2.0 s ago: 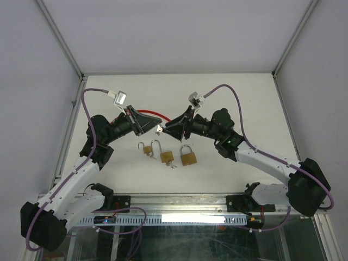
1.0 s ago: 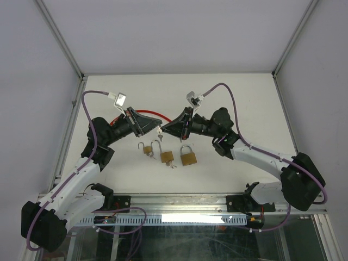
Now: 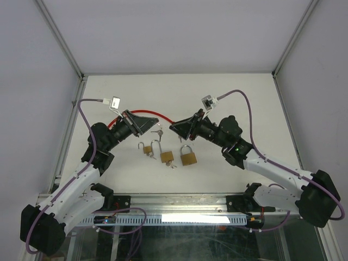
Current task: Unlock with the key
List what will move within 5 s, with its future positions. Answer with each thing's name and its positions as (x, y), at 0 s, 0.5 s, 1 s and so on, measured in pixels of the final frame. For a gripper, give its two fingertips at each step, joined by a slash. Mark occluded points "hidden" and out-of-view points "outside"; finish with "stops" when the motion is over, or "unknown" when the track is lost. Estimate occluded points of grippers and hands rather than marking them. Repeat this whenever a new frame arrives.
silver keys on ring: (159, 132) (163, 131) (163, 128) (164, 130) (163, 129) (165, 131) (180, 132) (204, 136) (215, 145) (215, 148) (215, 149)
robot's left gripper: (157, 118)/(157, 118) (159, 120)/(160, 120) (160, 118)/(160, 118) (160, 118)/(161, 118) (161, 118)/(161, 118) (161, 118)/(161, 118) (156, 123)/(164, 119) (170, 144)/(186, 138) (182, 156)/(201, 151) (179, 160)/(197, 155) (179, 160)/(196, 156)
robot's right gripper: (170, 126)/(173, 124) (162, 130)/(167, 125) (159, 127)/(161, 124) (160, 126)/(161, 125) (160, 128)/(161, 127) (162, 128)/(162, 128) (180, 129)/(180, 129) (205, 135)/(205, 135) (216, 143)/(216, 143) (215, 146)/(215, 146) (215, 148)/(215, 148)

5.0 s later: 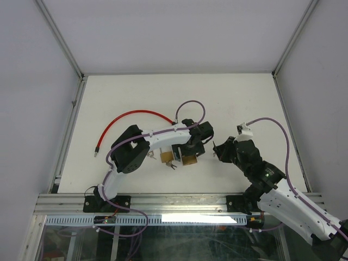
large brass padlock: (188, 156) (187, 155) (185, 150) (184, 143) (185, 142) (186, 142) (186, 142) (187, 143) (188, 143) (186, 142) (183, 140)
silver keys on ring: (215, 149) (212, 152) (206, 154) (196, 156) (195, 157) (194, 156) (194, 156) (194, 155) (194, 153) (190, 154) (186, 154)
robot's left gripper: (179, 160)/(196, 157) (182, 161)/(195, 157) (179, 152)/(191, 146) (180, 148)/(192, 141) (182, 148)/(193, 140) (183, 148)/(194, 140) (183, 148)/(194, 140) (184, 148)/(195, 140) (185, 148)/(196, 140) (184, 141)/(193, 133) (185, 138)/(192, 131)
robot's right gripper: (215, 148)/(215, 148) (213, 150)/(213, 150) (206, 155)/(206, 155) (195, 154)/(195, 154) (194, 156)/(194, 156) (193, 155)/(193, 155) (194, 155)/(194, 155) (194, 154)/(194, 154) (193, 150)/(193, 150) (190, 143)/(190, 143) (190, 143)/(190, 143)

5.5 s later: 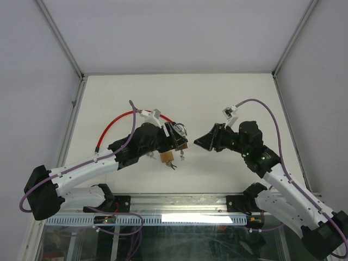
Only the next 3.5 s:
large brass padlock: (181, 139) (186, 142) (191, 144) (185, 146) (182, 147) (178, 148) stops
silver keys on ring: (182, 155) (185, 159) (191, 161) (185, 161) stops
robot's left gripper: (177, 144)/(186, 140) (182, 147)/(191, 147) (190, 147)/(198, 148) (181, 148)/(191, 147) (178, 149)/(191, 147) (173, 151)/(186, 148) (164, 141)/(182, 133) (123, 135)/(138, 122)
robot's right gripper: (195, 141)/(200, 140) (190, 135)/(192, 135) (184, 135)/(186, 135) (189, 134)/(197, 134) (211, 139)/(222, 139) (220, 141)/(232, 142) (219, 141)/(239, 144) (230, 133)/(250, 137)

